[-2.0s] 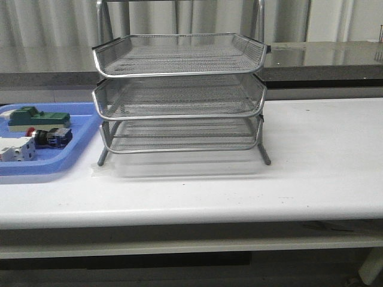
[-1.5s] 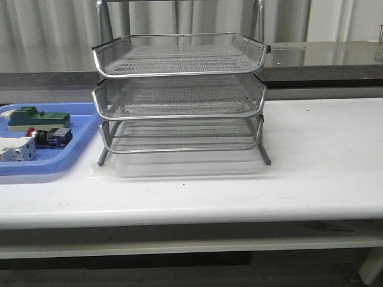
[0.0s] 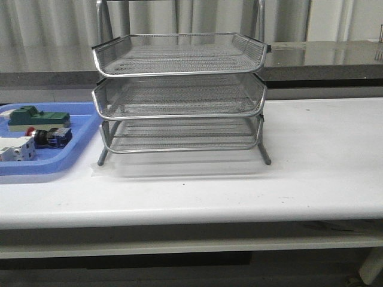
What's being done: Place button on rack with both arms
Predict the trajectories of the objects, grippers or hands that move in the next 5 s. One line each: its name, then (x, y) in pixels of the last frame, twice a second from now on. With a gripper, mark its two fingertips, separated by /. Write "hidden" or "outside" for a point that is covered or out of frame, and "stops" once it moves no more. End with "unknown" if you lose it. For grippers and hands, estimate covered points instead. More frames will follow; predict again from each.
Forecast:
silver wire mesh tray: (180, 96) (180, 96) (180, 96) (180, 96) (180, 95) (180, 94) (177, 99) (176, 114) (176, 123) stops
robot's right gripper: outside outside (308, 70)/(323, 89) (256, 92)/(269, 107) (239, 97)/(251, 111) (244, 102)/(248, 107) (248, 123)/(252, 128) (266, 151)/(271, 157) (273, 154)/(283, 166) (283, 145)/(308, 166) (361, 147)/outside

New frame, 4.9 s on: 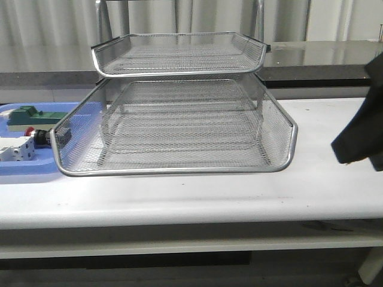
robot's right gripper: (342, 150)/(373, 162) outside outside stops

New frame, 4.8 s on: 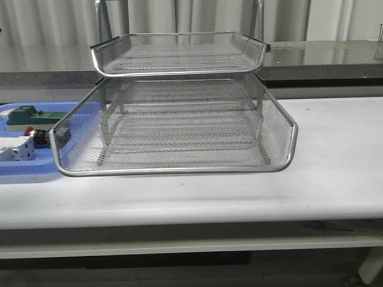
red-capped push button switch: (49, 137) (49, 137) (49, 137) (49, 137) (48, 136) (48, 136) (47, 111) (41, 54) hidden (153, 60) (164, 90)
robot's left gripper: outside outside/(19, 67) (27, 98)/(42, 111) (39, 116)/(49, 131) (53, 132)/(62, 148) (56, 136)/(63, 150) (55, 110)/(60, 117) (44, 47)/(54, 53) outside (140, 25)/(151, 30) (185, 104)/(195, 112)

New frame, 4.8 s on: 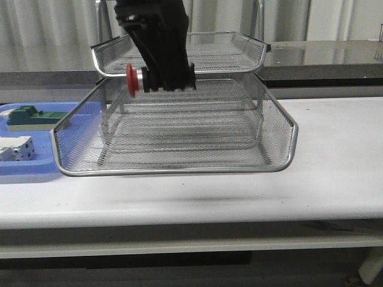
red-capped push button switch: (161, 79) (167, 107) (172, 121) stops
robot's left gripper: (179, 76)/(190, 84) (186, 111)/(197, 120) (186, 109)/(206, 123) (174, 26)/(198, 33) outside outside outside stops

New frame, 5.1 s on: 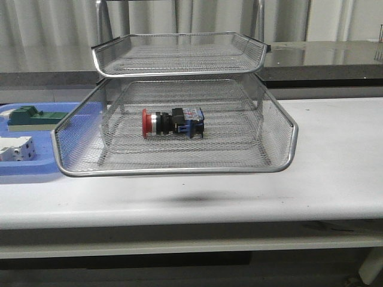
red-capped push button switch: (173, 123) (173, 123) (173, 123) (175, 117) (178, 105) (178, 97) (178, 91) stops
silver wire mesh tray: (175, 124) (175, 124) (175, 124) (177, 120) (180, 109) (180, 101) (180, 96) stops
robot's right gripper: outside (322, 172)/(323, 172) (233, 221)/(233, 221) (210, 207)/(210, 207) (207, 176)/(207, 176) (219, 143)/(220, 143) (229, 132)/(229, 132) (321, 64)/(321, 64) outside outside outside

